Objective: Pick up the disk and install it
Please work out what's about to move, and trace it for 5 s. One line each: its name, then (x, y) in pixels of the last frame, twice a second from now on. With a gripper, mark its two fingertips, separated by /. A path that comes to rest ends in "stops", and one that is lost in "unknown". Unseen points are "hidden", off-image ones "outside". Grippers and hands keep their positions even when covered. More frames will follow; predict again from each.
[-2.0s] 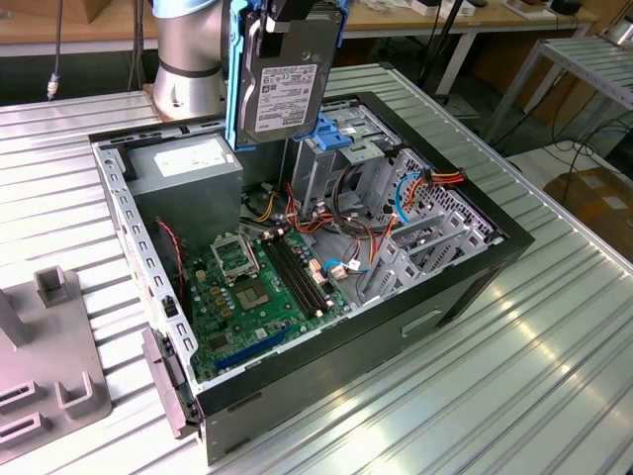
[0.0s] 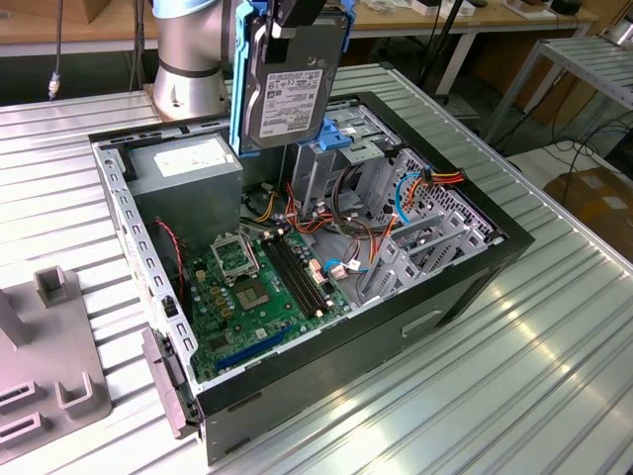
hard disk in blue caddy: (290, 77) (291, 77) (291, 78) (291, 78) (295, 83) (303, 93) (310, 100) (314, 105) (318, 109) (322, 112) (323, 113)
gripper: (262, 45)/(275, 61) (263, 47)/(276, 62) (264, 47)/(277, 63) (264, 47)/(277, 63) (266, 49)/(279, 65) (277, 61)/(291, 78) (283, 68)/(298, 85) (287, 72)/(302, 89) (293, 78)/(308, 96) (296, 81)/(312, 99) (298, 81)/(313, 100)

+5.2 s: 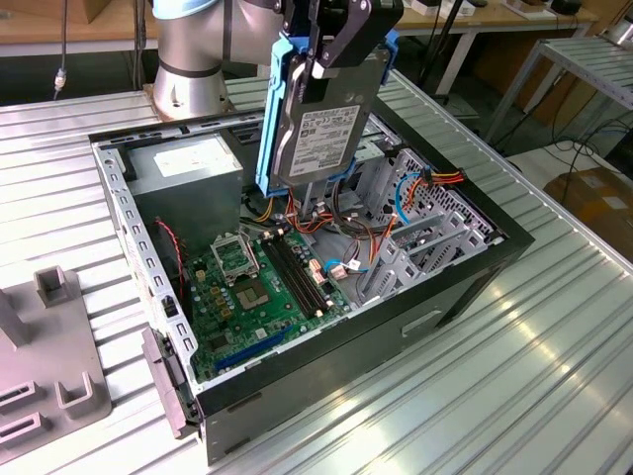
hard disk in blue caddy: (323, 114) (337, 112) (349, 114) (360, 123) (371, 136) (382, 147) (392, 152) (408, 151) (429, 149) (445, 149) (455, 153)
gripper: (298, 81)/(313, 100) (313, 80)/(329, 98) (325, 79)/(341, 97) (338, 92)/(355, 110) (349, 104)/(367, 123) (360, 114)/(378, 135) (370, 121)/(389, 141) (387, 120)/(406, 140) (416, 119)/(435, 138) (437, 117)/(456, 135) (447, 123)/(466, 141)

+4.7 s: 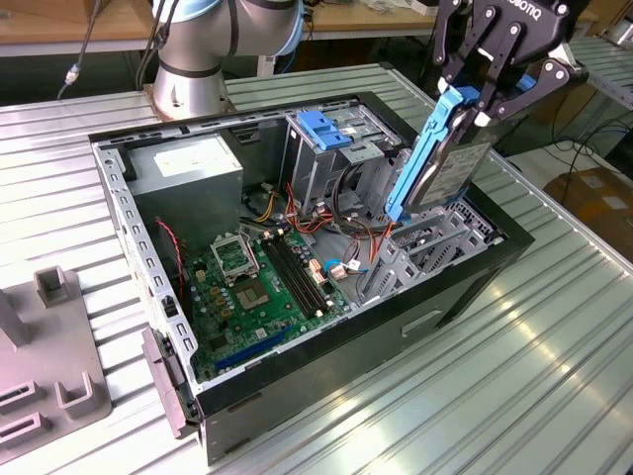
hard disk in blue caddy: (452, 148) (456, 156) (458, 161) (458, 164) (458, 164) (458, 165) (456, 168) (456, 172) (455, 177) (455, 181) (453, 184)
gripper: (442, 119)/(461, 137) (449, 126)/(468, 144) (451, 134)/(469, 152) (451, 137)/(470, 154) (451, 137)/(469, 154) (451, 137)/(469, 154) (450, 141)/(468, 158) (451, 147)/(470, 165) (450, 151)/(468, 168) (449, 155)/(467, 172) (447, 157)/(465, 174)

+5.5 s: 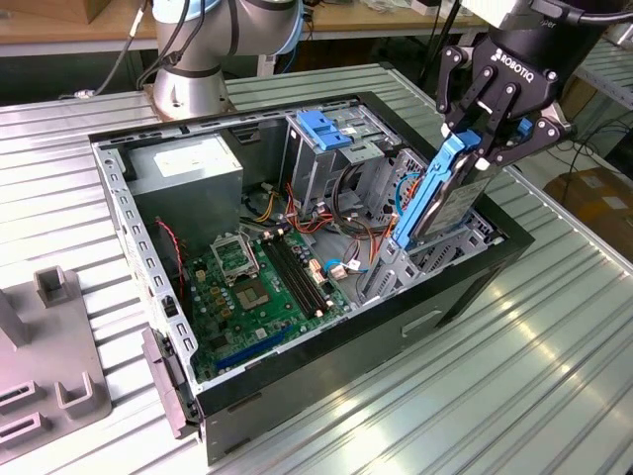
hard disk in blue caddy: (452, 186) (450, 191) (446, 197) (443, 202) (439, 207) (436, 213) (432, 218) (428, 223) (425, 229) (421, 235) (420, 236)
gripper: (447, 159)/(465, 177) (445, 164)/(462, 181) (441, 171)/(458, 188) (438, 176)/(454, 193) (435, 181)/(451, 198) (432, 187)/(448, 204) (429, 192)/(445, 209) (425, 199)/(441, 215) (422, 204)/(437, 221) (419, 210)/(434, 226) (417, 214)/(431, 230)

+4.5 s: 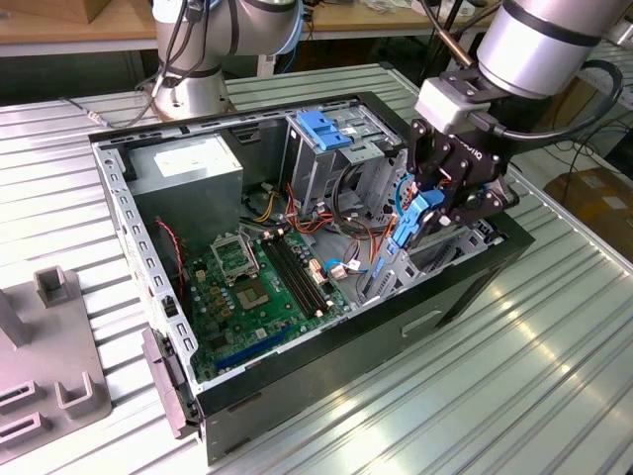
hard disk in blue caddy: (421, 235) (420, 236) (419, 237) (419, 237) (419, 237) (416, 243) (412, 249) (408, 255) stops

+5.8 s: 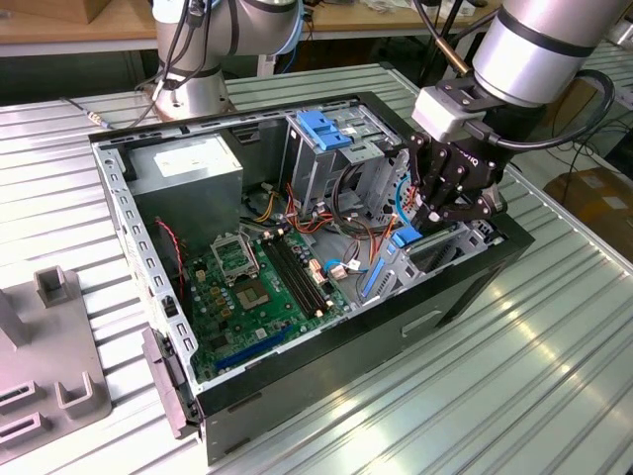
gripper: (423, 223)/(424, 223) (423, 223)/(424, 223) (429, 220)/(429, 220) (441, 215)/(441, 216) (444, 212)/(444, 212) (449, 208)/(450, 208) (458, 201)/(458, 201) (465, 198)/(465, 198) (470, 195)/(470, 195) (471, 193)/(471, 194) (474, 192)/(474, 192)

